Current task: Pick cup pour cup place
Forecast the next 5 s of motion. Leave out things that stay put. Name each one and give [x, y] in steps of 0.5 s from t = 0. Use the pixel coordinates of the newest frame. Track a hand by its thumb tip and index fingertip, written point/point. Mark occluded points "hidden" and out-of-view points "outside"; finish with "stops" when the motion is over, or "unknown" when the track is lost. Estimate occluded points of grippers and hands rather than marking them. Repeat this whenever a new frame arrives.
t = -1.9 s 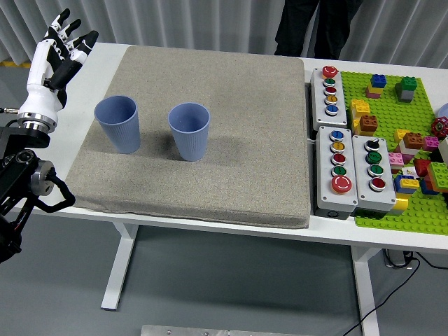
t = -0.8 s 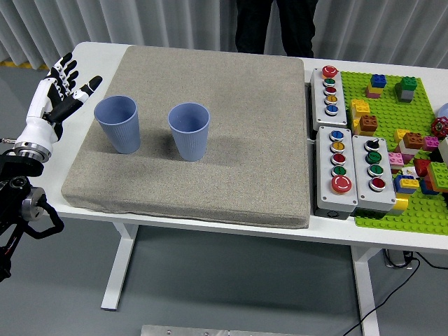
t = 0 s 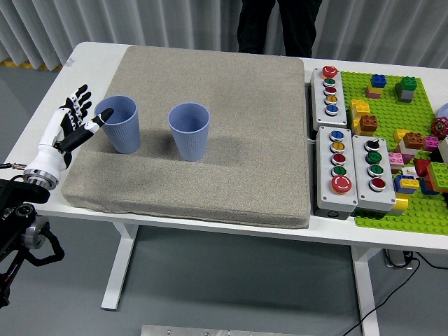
white robot hand: [111, 111]/[85, 87] [121, 124]/[94, 96] [125, 125]/[99, 99] [130, 128]/[103, 100] [128, 130]/[104, 100] [129, 133]/[104, 107] [131, 135]/[105, 110] [135, 133]/[110, 109] stops

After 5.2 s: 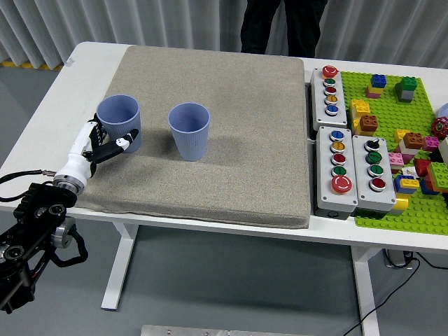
blue ribbed cup: [121, 123] [121, 123] [121, 123] [121, 123] [122, 123] [122, 123] [121, 123] [121, 124] [118, 123] [117, 110] [133, 86]
white robot hand: [137, 131]/[113, 108] [138, 129]/[115, 107] [139, 128]/[115, 106] [139, 128]/[116, 106] [139, 127]/[117, 106] [140, 127]/[117, 106] [140, 127]/[116, 106] [138, 125]/[114, 104] [135, 122]/[111, 101] [136, 113]/[110, 87] [153, 100]/[130, 60]

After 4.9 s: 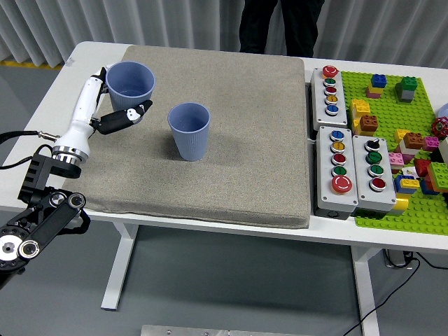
blue ribbed cup: [130, 90] [146, 70] [161, 81] [167, 89] [167, 91] [165, 91] [163, 89] [162, 88] [162, 87] [164, 88] [167, 86]
white robot hand: [150, 102]/[126, 65] [164, 92]/[148, 41] [170, 105]/[170, 54] [173, 114]/[181, 65] [172, 115]/[180, 66] [170, 114]/[178, 66] [168, 113]/[177, 64] [167, 112]/[175, 63] [167, 110]/[175, 62] [169, 111]/[177, 63] [171, 110]/[182, 62]

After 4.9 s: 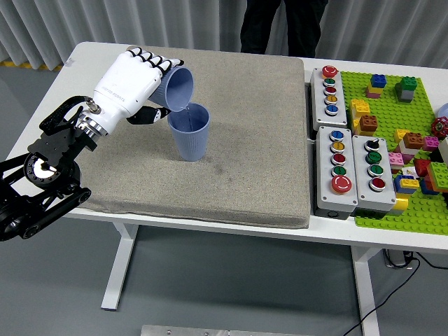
blue ribbed cup: [167, 86] [166, 85] [164, 84] [163, 80] [164, 78] [164, 81] [167, 80] [168, 76] [149, 65] [142, 62] [125, 85]
white robot hand: [171, 110]/[182, 62] [170, 108]/[182, 61] [167, 106]/[180, 60] [166, 103]/[179, 57] [166, 100]/[181, 53] [166, 103]/[181, 57] [168, 103]/[184, 56] [168, 100]/[185, 50] [162, 91]/[161, 39] [159, 79]/[142, 33] [144, 93]/[119, 61]

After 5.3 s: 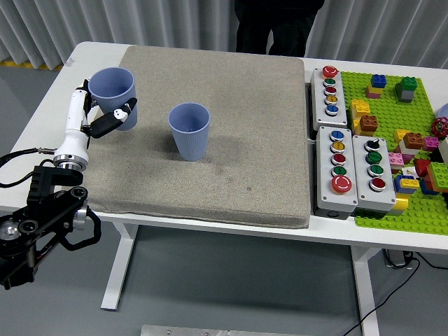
blue ribbed cup: [115, 97] [120, 113] [118, 118] [118, 121] stops
white robot hand: [135, 100]/[107, 76] [139, 114]/[113, 90] [137, 118]/[111, 95] [137, 122]/[109, 99] [137, 122]/[103, 97] [138, 121]/[101, 94] [133, 125]/[96, 97] [115, 123]/[76, 95] [80, 95]/[46, 72] [17, 5]/[15, 0] [2, 6]/[3, 0]

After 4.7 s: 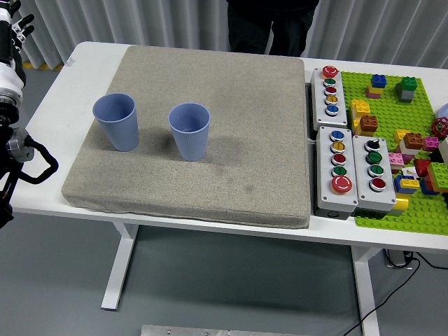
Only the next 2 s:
robot's left hand: outside outside [20, 5] [21, 9] [26, 15]

